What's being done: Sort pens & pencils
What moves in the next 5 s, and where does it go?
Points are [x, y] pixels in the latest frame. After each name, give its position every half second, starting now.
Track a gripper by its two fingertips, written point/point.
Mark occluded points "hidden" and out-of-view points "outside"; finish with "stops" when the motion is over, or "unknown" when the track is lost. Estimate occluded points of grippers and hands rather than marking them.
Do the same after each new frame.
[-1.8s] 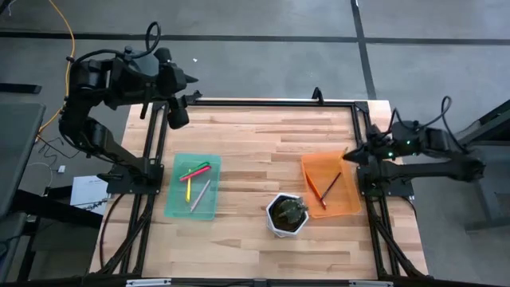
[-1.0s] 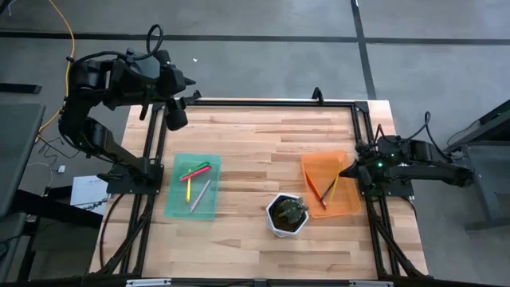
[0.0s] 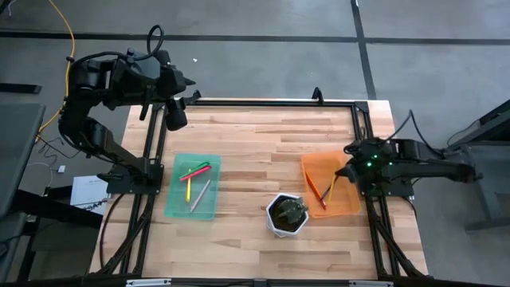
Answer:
yellow pencil: [333, 183] [331, 183] [326, 185] stops
robot's left gripper: [195, 85]/[198, 97] [195, 85]/[198, 98] [194, 86]/[198, 98] [195, 86]/[198, 99] [173, 81]/[177, 94] [144, 75]/[149, 88] [135, 69]/[139, 83] [137, 69]/[140, 85] [129, 64]/[131, 82] [81, 42]/[85, 64] [43, 54]/[49, 76]
robot's right gripper: [336, 174]/[336, 174] [333, 175]/[333, 175] [325, 176]/[325, 175] [321, 176]/[324, 173] [317, 170]/[319, 167] [321, 148]/[320, 146] [344, 127]/[339, 124] [374, 115]/[368, 111] [404, 110]/[397, 104] [436, 107]/[429, 99] [446, 107]/[442, 98]

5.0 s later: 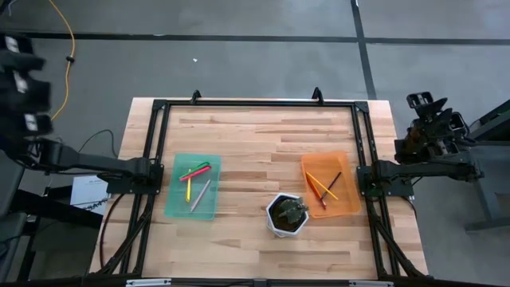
robot's left gripper: [43, 54]/[49, 76] [126, 88]/[133, 102] [167, 106]/[173, 116] [171, 116]/[177, 126] [178, 121]/[184, 130] [181, 123]/[187, 132] [195, 137]/[199, 146] [200, 146]/[202, 156] stops
robot's right gripper: [446, 107]/[442, 98] [439, 100]/[433, 93] [407, 94]/[401, 89] [401, 95]/[395, 91] [395, 96]/[389, 92] [391, 96]/[385, 92] [386, 98]/[380, 94] [382, 99]/[376, 95] [377, 101]/[371, 97] [377, 101]/[372, 98] [402, 122]/[395, 116]

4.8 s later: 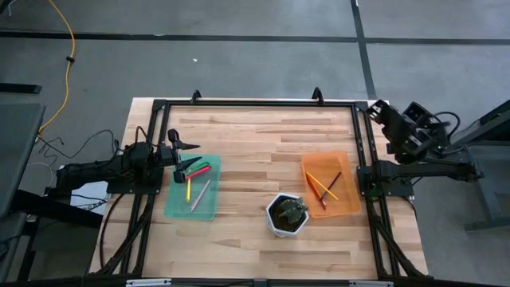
robot's right gripper: [386, 108]/[380, 103] [394, 130]/[388, 123] [376, 143]/[372, 136] [362, 151]/[358, 144] [350, 151]/[347, 144] [327, 155]/[326, 150] [320, 159]/[320, 154] stops

